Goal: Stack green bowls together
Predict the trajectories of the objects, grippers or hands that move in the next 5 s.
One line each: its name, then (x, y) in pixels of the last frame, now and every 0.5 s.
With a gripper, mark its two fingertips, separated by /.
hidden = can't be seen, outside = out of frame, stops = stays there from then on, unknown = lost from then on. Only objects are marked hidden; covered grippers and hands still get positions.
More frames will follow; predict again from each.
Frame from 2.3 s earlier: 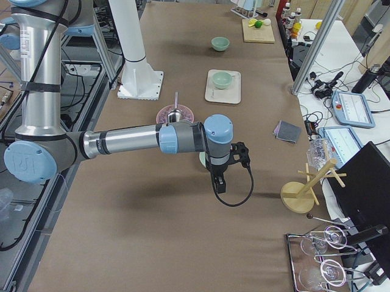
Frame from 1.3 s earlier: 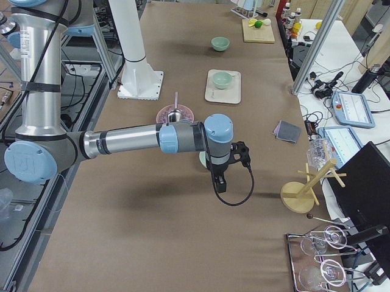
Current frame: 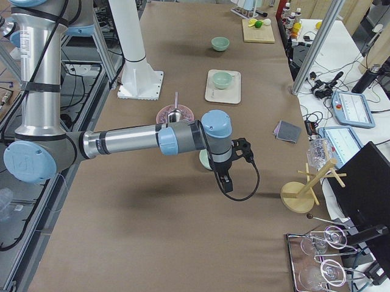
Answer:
green bowl: (211, 160) hidden (211, 160) (211, 160) (211, 160) (212, 160) (214, 158) (215, 155) (231, 123) (238, 90) (235, 76)
robot's left gripper: outside outside outside outside outside outside outside outside/(220, 0) (224, 7)/(223, 11) (225, 18)/(225, 21) (225, 21)/(225, 25)
robot's right gripper: (219, 171)/(227, 190) (220, 180)/(229, 199) (221, 174)/(229, 193) (223, 155)/(228, 173) (225, 152)/(228, 169) (222, 155)/(224, 170) (218, 164)/(220, 174) (219, 166)/(219, 168) (231, 136)/(231, 137) (235, 95)/(235, 96) (232, 78)/(231, 79)

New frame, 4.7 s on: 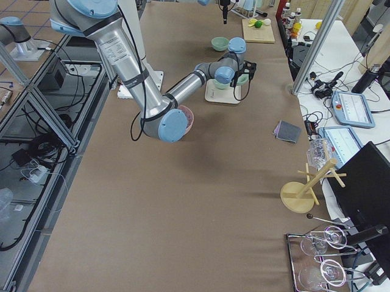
green bowl: (238, 77) (232, 75) (225, 74) (223, 74) (223, 76) (222, 77) hidden hidden hidden hidden (222, 77)
green bowl: (220, 44) (220, 44) (220, 44) hidden hidden hidden hidden (220, 44) (222, 47) (225, 54) (226, 61)
robot's left gripper: (226, 20)/(225, 24) (225, 21)/(224, 25) (224, 21)/(225, 25) (224, 21)/(225, 25) (224, 22)/(225, 26) (221, 30)/(223, 34) (220, 34)/(221, 39) (220, 38)/(221, 40) (221, 41)/(221, 41) (226, 45)/(226, 45) (224, 58)/(224, 58)
robot's right gripper: (235, 86)/(234, 86) (227, 77)/(227, 77) (224, 77)/(224, 78) (222, 79)/(222, 79) (222, 72)/(220, 80) (230, 74)/(227, 87) (235, 85)/(232, 100) (235, 91)/(233, 105) (237, 92)/(235, 107) (238, 106)/(237, 121) (238, 117)/(237, 133)

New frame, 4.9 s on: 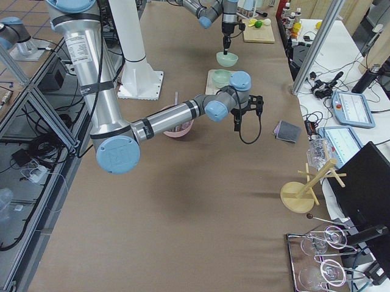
green bowl: (227, 59) (225, 66) (223, 72) stops
robot's left gripper: (225, 55)/(225, 55) (223, 62)/(223, 63) (223, 63)/(223, 63) (223, 60)/(224, 62) (227, 39)/(227, 42) (230, 10)/(226, 17) outside/(221, 1) outside outside outside outside
robot's right gripper: (238, 114)/(237, 130) (238, 124)/(238, 139) (239, 124)/(239, 140) (240, 125)/(240, 141) (244, 139)/(246, 157) (244, 167)/(250, 186) (243, 173)/(249, 192) (242, 173)/(248, 192) (238, 175)/(244, 195) (238, 175)/(243, 195) (235, 179)/(240, 199)

